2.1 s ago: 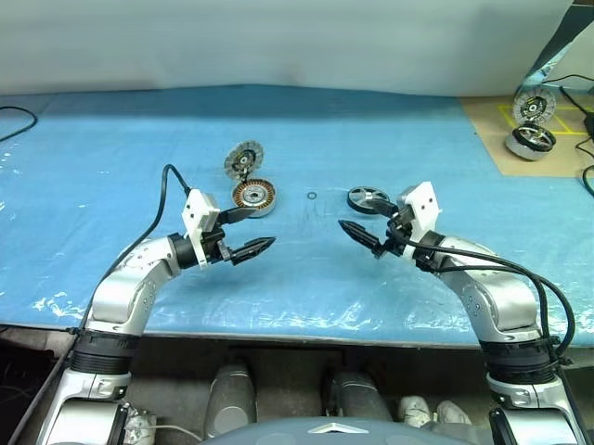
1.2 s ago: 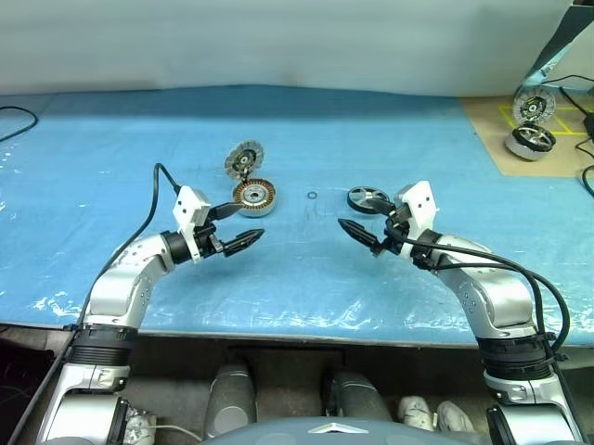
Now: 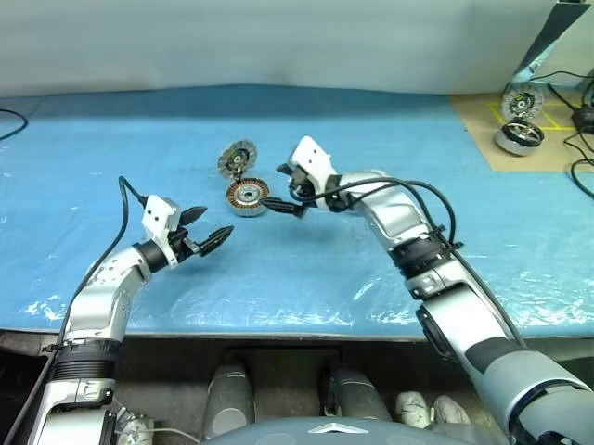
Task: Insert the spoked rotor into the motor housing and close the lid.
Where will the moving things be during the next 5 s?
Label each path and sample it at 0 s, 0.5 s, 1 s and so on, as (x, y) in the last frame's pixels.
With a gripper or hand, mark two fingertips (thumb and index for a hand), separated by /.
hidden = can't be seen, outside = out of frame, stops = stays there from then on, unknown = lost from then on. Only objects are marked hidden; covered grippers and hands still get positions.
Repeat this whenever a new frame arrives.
motor housing with attached lid: (244, 183) (245, 183) (246, 183) (249, 183) (268, 197) (292, 226) (282, 229) (273, 221) (276, 220) stops
left gripper: (207, 208)/(234, 226) (207, 215)/(235, 234) (212, 219)/(240, 237) (217, 221)/(246, 239) (226, 218)/(254, 237) (237, 219)/(263, 239) (238, 221)/(262, 243) (238, 221)/(262, 242) (238, 214)/(262, 236) (240, 210)/(264, 233) (247, 214)/(268, 241)
right gripper: (261, 201)/(277, 169) (245, 203)/(258, 172) (241, 207)/(252, 178) (241, 210)/(249, 183) (264, 227)/(270, 199) (291, 258)/(296, 229) (276, 257)/(286, 228) (260, 243)/(271, 210) (280, 209)/(294, 189) (297, 183)/(312, 175) (304, 192)/(315, 186)

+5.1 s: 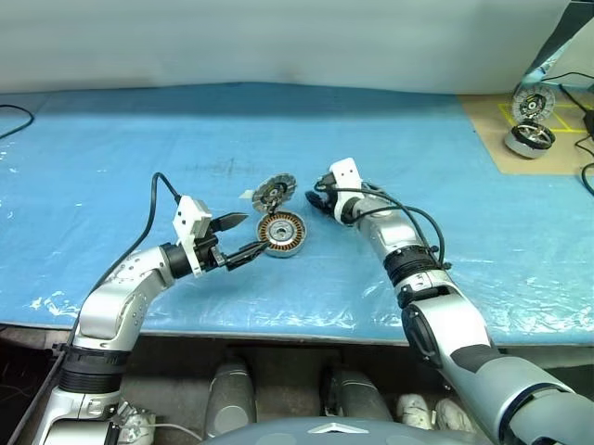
small dark washer ring: (310, 194) hidden hidden hidden hidden hidden (295, 192) (293, 193) hidden hidden hidden
right gripper: (305, 194)/(316, 188) (301, 197)/(309, 189) (300, 197)/(306, 190) (301, 197)/(304, 193) (302, 203)/(305, 200) (303, 209)/(306, 206) (300, 209)/(304, 207) (293, 204)/(298, 201) (292, 202)/(297, 198) (291, 199)/(296, 195) (284, 197)/(290, 191)
human hand: outside outside outside outside (345, 149)/(333, 142) (304, 195)/(293, 187) (291, 186)/(279, 180) (283, 181)/(272, 173) outside outside outside

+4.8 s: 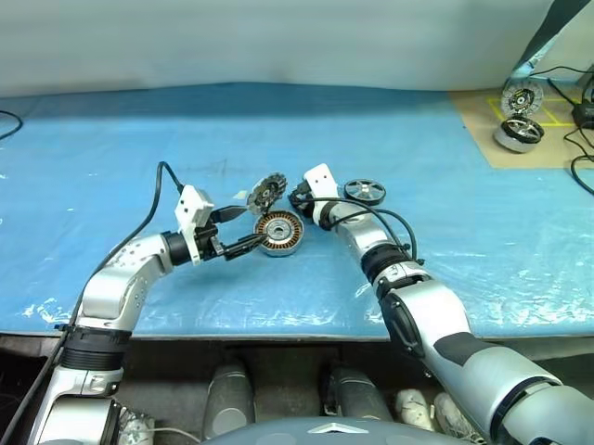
small dark washer ring: hidden hidden hidden hidden hidden hidden (306, 208) (302, 214) (285, 219) (277, 229) (275, 231)
left gripper: (248, 208)/(267, 235) (246, 204)/(265, 232) (245, 205)/(265, 233) (244, 206)/(265, 234) (245, 207)/(265, 235) (246, 208)/(266, 235) (247, 208)/(267, 235) (251, 213)/(270, 242) (245, 229)/(268, 256) (245, 236)/(268, 262) (246, 238)/(269, 264)
right gripper: (288, 197)/(293, 192) (278, 197)/(284, 189) (285, 197)/(289, 192) (292, 197)/(295, 195) (297, 201)/(299, 200) (301, 204)/(303, 202) (305, 208)/(306, 205) (301, 215)/(303, 212) (284, 220)/(285, 217) (276, 230)/(277, 228) (274, 231)/(276, 229)

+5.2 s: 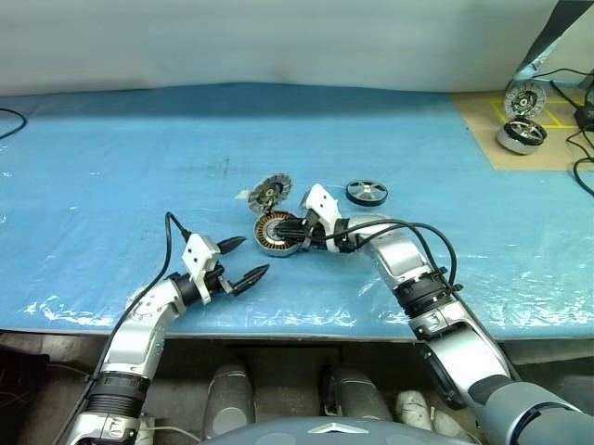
left gripper: (247, 238)/(270, 264) (245, 238)/(269, 264) (244, 238)/(268, 264) (244, 239)/(267, 264) (244, 239)/(267, 264) (244, 239)/(268, 264) (246, 237)/(269, 263) (243, 241)/(266, 267) (240, 244)/(263, 271) (236, 243)/(258, 271) (232, 237)/(251, 264)
right gripper: (274, 231)/(276, 228) (274, 231)/(276, 228) (271, 237)/(279, 220) (271, 236)/(278, 221) (271, 234)/(275, 226) (271, 232)/(273, 229) (273, 233)/(275, 229) (270, 234)/(272, 230) (267, 235)/(269, 232) (265, 226)/(267, 223) (265, 203)/(266, 199)

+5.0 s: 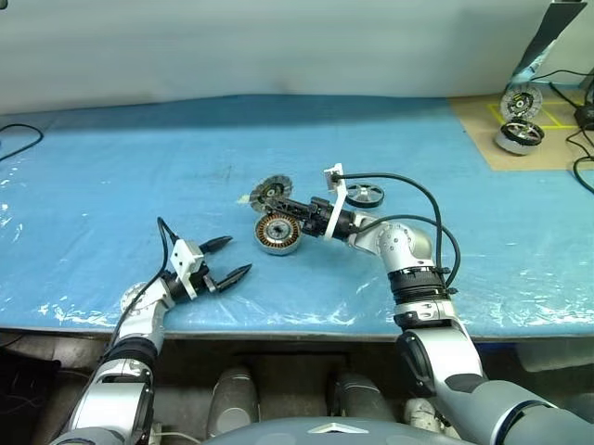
right gripper: (265, 203)/(266, 199) (262, 224)/(265, 221) (266, 230)/(269, 228) (274, 236)/(276, 232) (270, 235)/(272, 231) (268, 232)/(270, 229) (272, 227)/(275, 224) (270, 225)/(273, 222) (267, 222)/(270, 219) (265, 218)/(268, 216) (263, 215)/(265, 212)

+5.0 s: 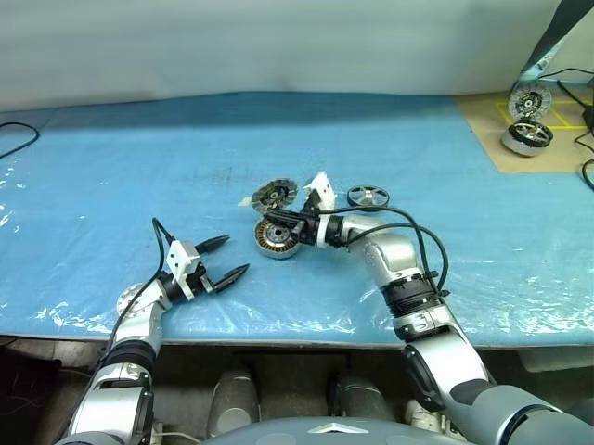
right gripper: (263, 215)/(265, 212) (263, 219)/(265, 217) (266, 226)/(268, 223) (270, 226)/(272, 223) (275, 224)/(277, 221) (279, 231)/(281, 228) stops

